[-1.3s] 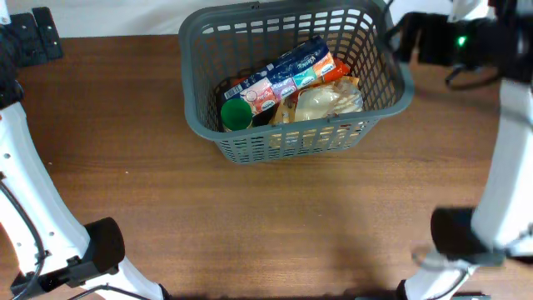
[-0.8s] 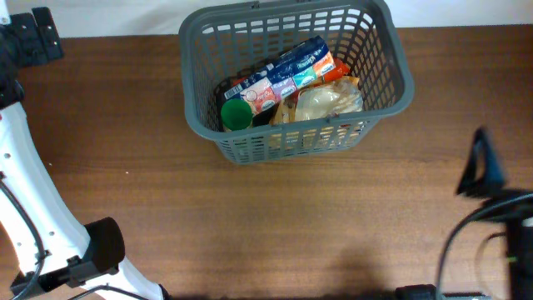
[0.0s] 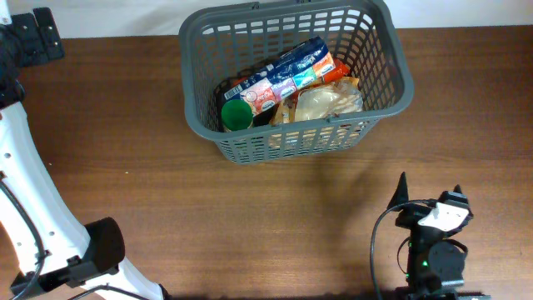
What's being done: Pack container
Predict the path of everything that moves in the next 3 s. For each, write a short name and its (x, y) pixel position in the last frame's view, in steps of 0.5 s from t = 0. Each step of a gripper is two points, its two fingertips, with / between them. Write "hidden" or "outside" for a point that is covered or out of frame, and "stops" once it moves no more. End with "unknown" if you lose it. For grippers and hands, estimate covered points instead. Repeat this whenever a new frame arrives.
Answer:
robot's left gripper: outside/(50, 31) outside/(50, 31) (81, 86)/(139, 89) (106, 158)/(162, 157) (139, 182)/(186, 183) (144, 185)/(190, 187) (144, 185)/(190, 187)

